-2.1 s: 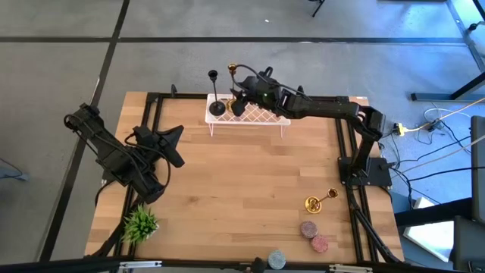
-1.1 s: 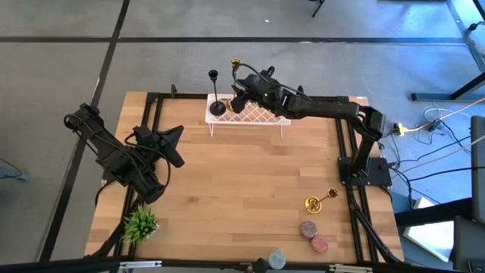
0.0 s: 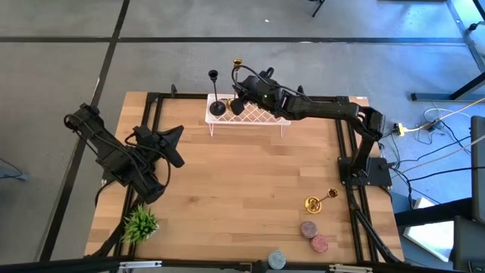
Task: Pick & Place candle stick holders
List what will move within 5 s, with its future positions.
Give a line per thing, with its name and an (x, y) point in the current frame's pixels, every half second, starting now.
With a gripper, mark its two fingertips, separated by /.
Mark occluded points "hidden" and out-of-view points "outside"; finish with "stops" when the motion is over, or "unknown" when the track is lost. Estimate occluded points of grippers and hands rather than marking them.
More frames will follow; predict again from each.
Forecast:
robot's left gripper: (183, 127)/(183, 127) (183, 127)/(183, 127) (183, 127)/(183, 127) (183, 127)/(183, 127) (183, 127)/(183, 127) (183, 127)/(183, 127) (183, 127)/(183, 127) (183, 127)/(183, 127) (183, 128)/(183, 128) (184, 130)/(184, 130) (200, 159)/(200, 159)
robot's right gripper: (233, 85)/(235, 83) (234, 84)/(236, 82) (234, 84)/(236, 82) (234, 84)/(236, 82) (233, 84)/(234, 82) (233, 84)/(234, 82) (230, 90)/(234, 86) (231, 89)/(238, 83) (231, 93)/(239, 85) (246, 114)/(253, 105) (280, 153)/(283, 143)

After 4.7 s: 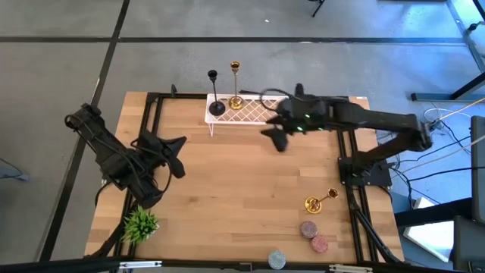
shorter gold candlestick holder: (320, 201) (320, 201) (320, 201) (320, 201) (320, 201) (320, 201) (320, 201) (320, 201) (320, 199) (321, 195) (314, 165)
robot's left gripper: (186, 138)/(186, 138) (222, 181)/(222, 181) (274, 190)/(274, 191) (292, 200)/(292, 200) (292, 198)/(292, 199) (292, 198)/(292, 199) (293, 197)/(293, 198) (294, 195)/(294, 196) (294, 194)/(294, 195) (294, 193)/(294, 193) (276, 163)/(276, 163)
robot's right gripper: (261, 133)/(265, 124) (292, 166)/(293, 156) (323, 197)/(321, 188) (358, 203)/(358, 197) (355, 210)/(356, 205) (337, 217)/(338, 210) (327, 212)/(332, 204) (322, 201)/(327, 193) (317, 197)/(322, 189) (319, 188)/(319, 188) (318, 163)/(319, 163)

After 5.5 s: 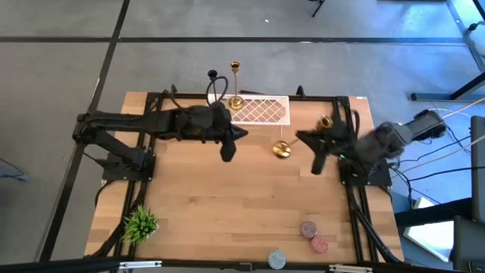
shorter gold candlestick holder: (300, 138) (270, 132) (254, 130) (251, 129) (249, 125) (244, 116) (237, 109) (236, 107) (235, 103) (236, 98) (236, 98)
robot's left gripper: (248, 132)/(248, 132) (246, 136)/(246, 137) (250, 128)/(250, 135) (254, 130)/(254, 137) (255, 132)/(255, 132) (244, 114)/(245, 114) (231, 101)/(231, 101) (232, 107)/(232, 107) (240, 99)/(240, 99) stops
robot's right gripper: (296, 133)/(296, 133) (259, 131)/(259, 130) (249, 127)/(249, 126) (246, 124)/(246, 123) (245, 123)/(245, 121) (253, 112)/(257, 106) (267, 123)/(271, 116) (289, 132)/(291, 125) (291, 134)/(293, 127) (292, 138)/(295, 131) (293, 140)/(295, 132)

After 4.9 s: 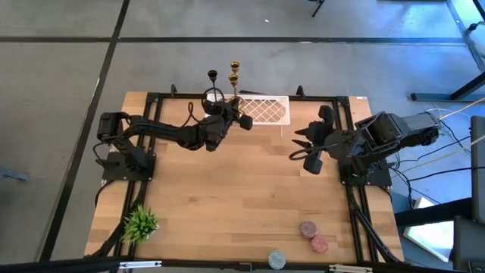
shorter gold candlestick holder: (236, 98) (235, 97) (233, 96) (232, 96) (235, 96) (237, 96) (240, 96) (245, 96) (250, 96) stops
robot's left gripper: (238, 97)/(239, 98) (237, 95)/(237, 96) (236, 96)/(237, 96) (235, 96)/(236, 96) (237, 96)/(238, 96) (240, 96)/(241, 97) (244, 96)/(244, 96) (248, 96)/(248, 96) (254, 98)/(254, 98) stops

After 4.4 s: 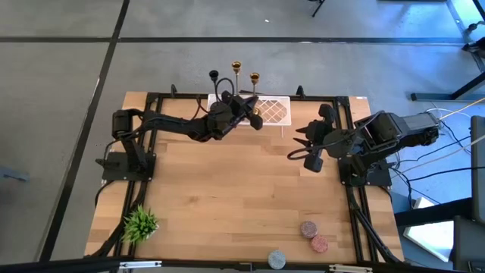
robot's left gripper: (257, 97)/(258, 97) (255, 97)/(255, 97) (252, 97)/(253, 97) (252, 97)/(252, 97) (251, 98)/(255, 100) (248, 97)/(253, 101) (245, 98)/(253, 102) (241, 100)/(250, 105) (240, 107)/(249, 112) (246, 121)/(254, 126) (265, 147)/(267, 153)
robot's right gripper: (294, 138)/(296, 131) (294, 138)/(296, 130) (294, 138)/(296, 130) (294, 138)/(297, 130) (294, 138)/(297, 130) (294, 138)/(296, 130) (294, 138)/(296, 131) (294, 138)/(296, 131) (293, 138)/(296, 131) (292, 140)/(295, 133) (284, 147)/(286, 140)

